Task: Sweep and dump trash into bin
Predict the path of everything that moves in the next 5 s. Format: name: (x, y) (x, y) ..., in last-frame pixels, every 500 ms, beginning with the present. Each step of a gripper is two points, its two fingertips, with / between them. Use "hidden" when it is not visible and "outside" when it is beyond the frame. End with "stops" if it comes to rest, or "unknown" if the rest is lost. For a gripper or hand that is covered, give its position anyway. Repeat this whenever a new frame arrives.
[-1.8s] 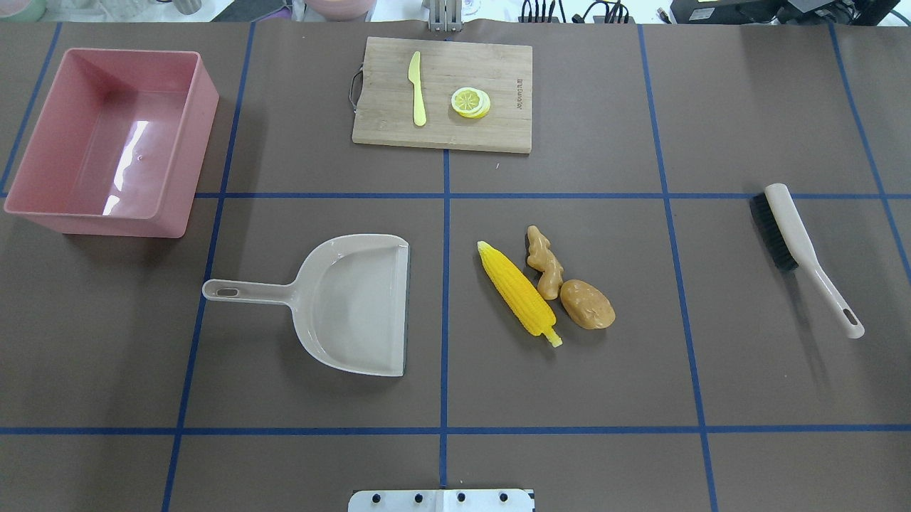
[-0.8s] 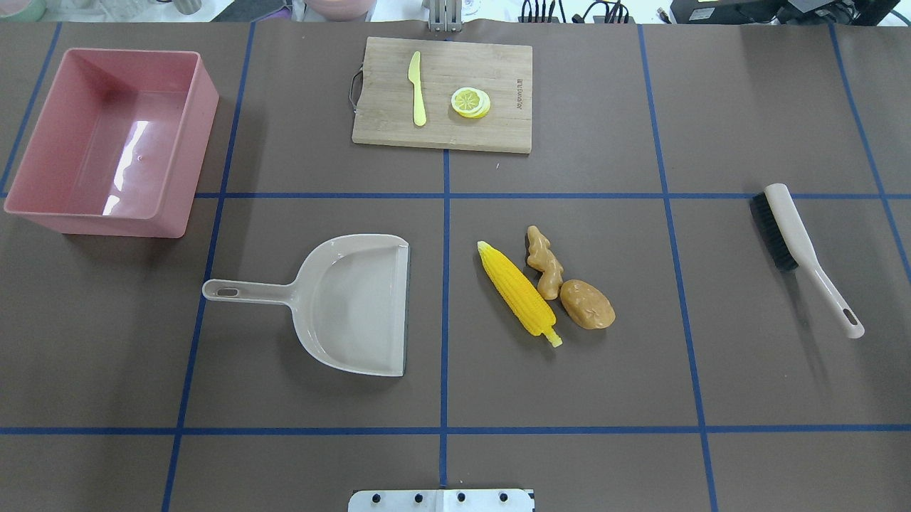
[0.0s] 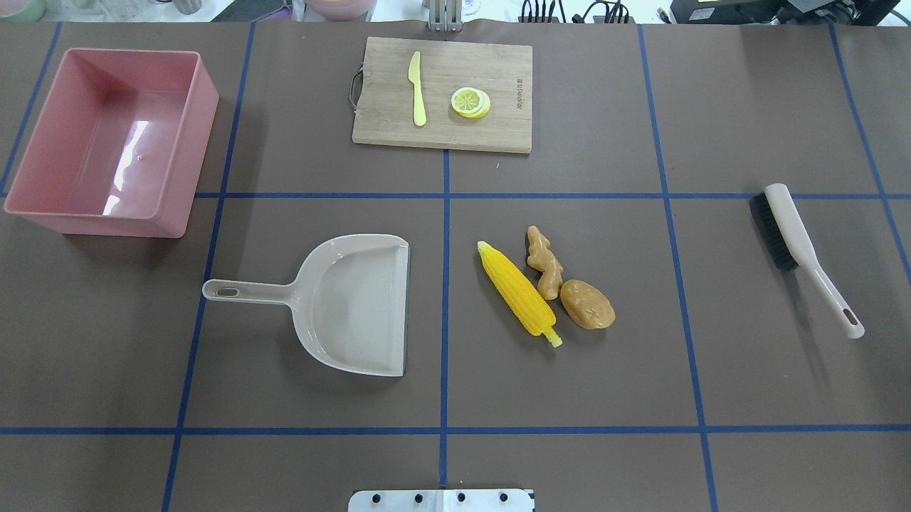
white brush with black bristles: (799, 249) (799, 249) (799, 249) (799, 249) (799, 249) (800, 248) (809, 229) (809, 201) (803, 194) (796, 201) (789, 207)
robot's left gripper: outside outside outside outside outside outside outside outside (85, 157)/(121, 212) (171, 174)/(182, 234) (215, 196)/(213, 253)
robot's right gripper: outside outside (838, 255)/(893, 252) (799, 287)/(853, 280) (798, 304)/(850, 297) (805, 306)/(825, 303) (811, 291)/(826, 289) (805, 259)/(821, 257) (804, 253)/(819, 253) (771, 238)/(786, 238) (779, 270)/(793, 271)

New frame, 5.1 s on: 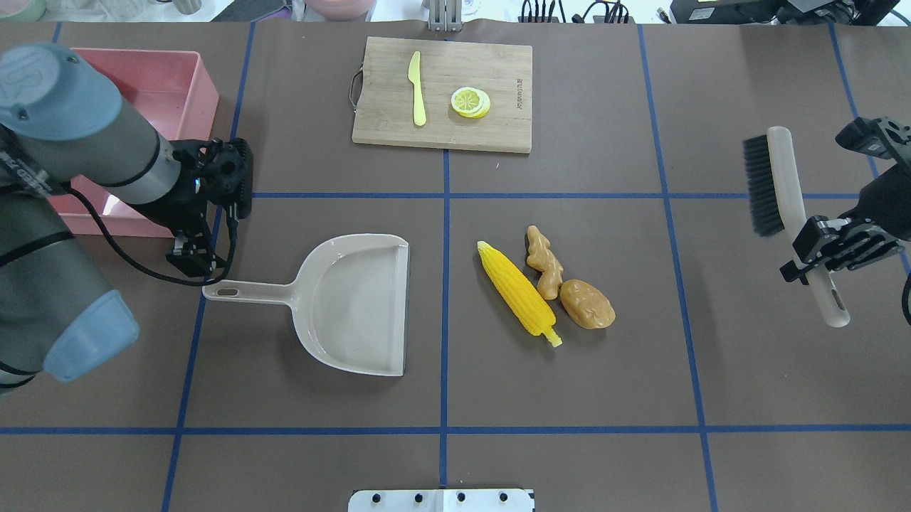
beige dustpan: (342, 302) (342, 302) (342, 302) (342, 302) (342, 302) (339, 299) (340, 275) (367, 269) (393, 280) (404, 288) (409, 289)
white brush with black bristles: (789, 208) (781, 235) (715, 275) (684, 300) (658, 328) (635, 342) (589, 329) (566, 322) (562, 321) (550, 323) (526, 327)
yellow corn cob: (518, 292) (518, 292) (518, 292) (518, 292) (518, 292) (518, 292) (500, 298) (473, 304) (469, 306) (467, 308) (451, 312)
ginger root: (544, 262) (544, 262) (544, 262) (544, 262) (544, 262) (542, 260) (532, 252) (526, 248) stops
brown potato: (587, 304) (587, 304) (587, 304) (587, 304) (587, 304) (580, 304) (543, 301) (523, 299) (520, 299) (509, 298) (488, 297)
robot's left gripper: (222, 203)/(219, 260) (248, 244)/(241, 299) (252, 257)/(245, 310) (269, 276)/(260, 327) (275, 278)/(266, 326) (276, 293)/(272, 311) (262, 271)/(259, 289) (301, 255)/(300, 273) (325, 277)/(323, 294) (338, 285)/(337, 302) (345, 283)/(343, 300)
robot's right gripper: (781, 276)/(795, 277) (778, 303)/(791, 306) (702, 342)/(715, 344) (665, 369)/(677, 371) (655, 391)/(668, 392) (636, 407)/(649, 408) (587, 395)/(600, 395) (561, 383)/(574, 384) (560, 382)/(573, 383) (557, 382)/(570, 383) (527, 384)/(541, 385)

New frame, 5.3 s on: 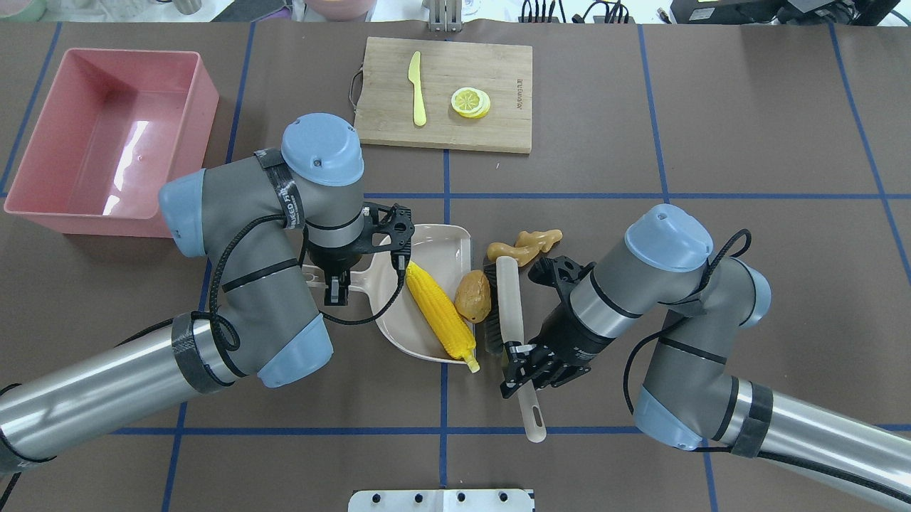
white brush with black bristles: (510, 330) (471, 331) (442, 328) (459, 311) (503, 280) (548, 252) (601, 253) (613, 270) (587, 260) (551, 262) (525, 265)
yellow corn cob: (440, 314) (421, 314) (412, 313) (416, 313) (428, 312) (438, 311) stops
ginger root: (524, 247) (524, 249) (524, 249) (524, 249) (524, 249) (524, 249) (524, 249) (524, 249) (522, 249) (513, 255) (501, 262)
brown potato: (474, 296) (435, 278) (416, 264) (421, 264) (437, 267) (451, 270) stops
robot's right gripper: (503, 394)/(517, 395) (460, 393)/(474, 394) (423, 388)/(439, 390) (419, 387)/(436, 390) (456, 356)/(473, 361) (525, 312)/(541, 318) (597, 312)/(611, 315) (617, 333)/(630, 332) (596, 320)/(609, 319) (552, 317)/(565, 316) (514, 334)/(528, 334)

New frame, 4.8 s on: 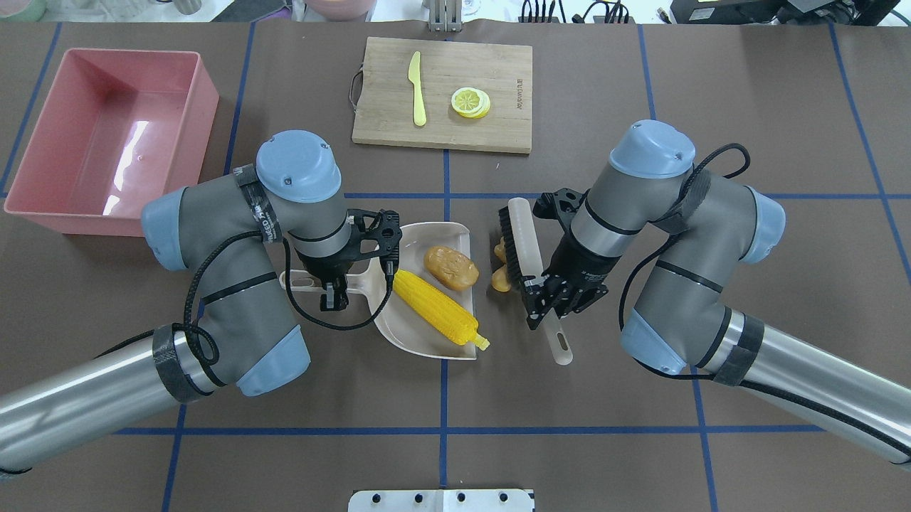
white brush with black bristles: (530, 266) (519, 265) (552, 261) (542, 312) (515, 321) (486, 311) (467, 303) (469, 293) (488, 278) (501, 269) (526, 278)
ginger root: (507, 260) (492, 264) (492, 263) (492, 263) (478, 261) (456, 258) (446, 257) (444, 251) (472, 256) stops
brown potato: (453, 267) (451, 267) (451, 267) (451, 267) (440, 262) (422, 255) (416, 256) (414, 254) (427, 259) stops
robot's right gripper: (529, 327)/(543, 326) (512, 330)/(527, 330) (550, 321)/(564, 322) (538, 375)/(553, 376) (511, 383)/(527, 384) (473, 369)/(489, 371) (449, 360)/(465, 361) (456, 353)/(472, 355) (477, 337)/(493, 339) (484, 328)/(501, 331) (519, 338)/(535, 340)

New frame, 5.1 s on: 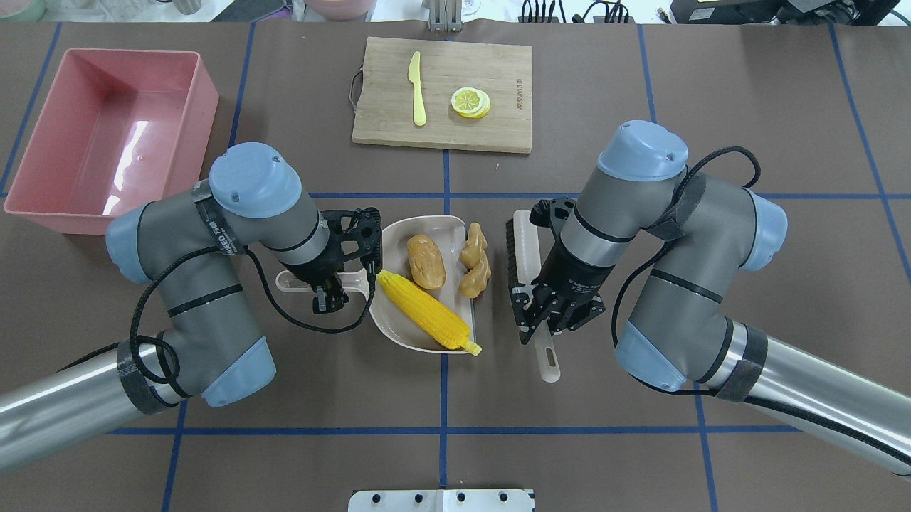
beige dustpan: (404, 284) (403, 284) (403, 284) (403, 283) (410, 278) (419, 267) (429, 254) (441, 235) (424, 188) (343, 133) (245, 77)
white brush with black bristles: (530, 280) (516, 294) (495, 294) (477, 290) (479, 284) (506, 257) (548, 230) (631, 200) (722, 216) (767, 230) (799, 243)
yellow corn cob: (426, 311) (423, 311) (423, 311) (423, 310) (428, 306) (441, 297) (455, 286) (472, 268) (460, 221) (383, 160) (290, 96)
ginger root: (474, 262) (473, 262) (461, 260) (444, 262) (447, 257) (461, 245) (474, 231) (486, 209) (467, 158) (383, 96) (283, 32)
brown potato: (426, 262) (423, 263) (422, 262) (410, 255) (413, 249) (421, 238) (429, 226) (439, 208) (418, 161) (330, 105) (225, 47)
robot's left gripper: (345, 283)/(345, 300) (343, 284)/(343, 301) (342, 283)/(342, 301) (344, 282)/(344, 300) (353, 278)/(354, 296) (359, 272)/(361, 289) (372, 263)/(375, 281) (385, 253)/(389, 271) (373, 222)/(378, 241) (317, 149)/(328, 167) (204, 105)/(218, 123)
robot's right gripper: (522, 341)/(537, 343) (520, 357)/(535, 357) (494, 355)/(509, 354) (476, 350)/(491, 349) (471, 348)/(486, 348) (493, 322)/(510, 324) (527, 292)/(544, 295) (617, 261)/(634, 265) (721, 277)/(736, 278) (786, 291)/(801, 290) (817, 303)/(833, 301)

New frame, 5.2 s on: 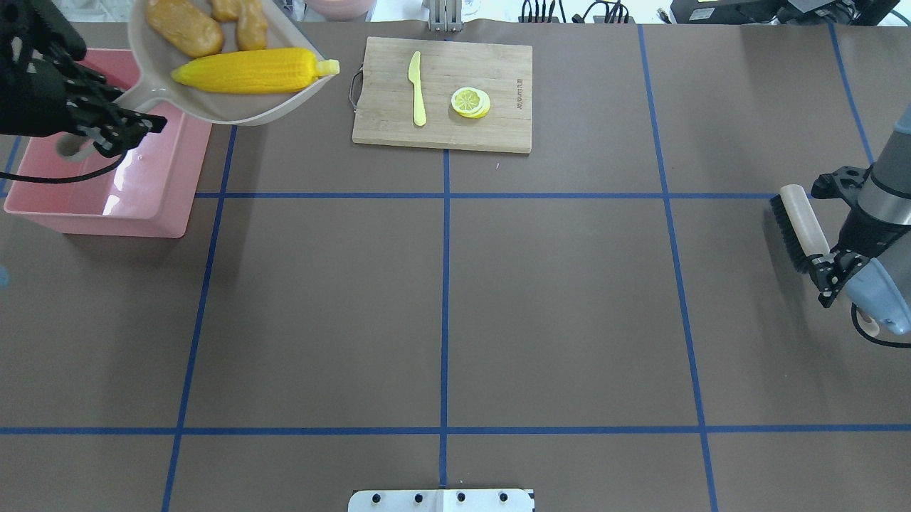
beige dustpan: (206, 54) (134, 67) (61, 79) (5, 95) (0, 117) (0, 120) (0, 123) (0, 135) (0, 157) (0, 171) (0, 165)
white brush with black bristles: (811, 247) (810, 244) (808, 240) (806, 237) (801, 234) (796, 233) (791, 232) stops
yellow corn cob: (253, 71) (176, 80) (99, 89) (39, 104) (28, 131) (28, 134) (28, 136) (50, 138) (100, 138) (134, 139) (125, 142)
ginger root: (243, 7) (165, 21) (86, 35) (25, 56) (15, 89) (18, 91) (21, 94) (52, 101) (119, 114) (169, 124) (168, 124)
brown potato: (184, 24) (117, 30) (49, 36) (0, 40) hidden hidden hidden (18, 113) (60, 135) (90, 150) (88, 149)
robot's left gripper: (157, 107)/(171, 124) (57, 112)/(71, 126) outside outside outside outside outside outside outside outside outside
robot's right gripper: (822, 306)/(838, 305) (821, 304)/(837, 302) (814, 297)/(829, 296) (808, 293)/(824, 292) (803, 290)/(819, 289) (795, 283)/(812, 282) (784, 275)/(832, 273) (823, 236)/(880, 236) outside outside outside

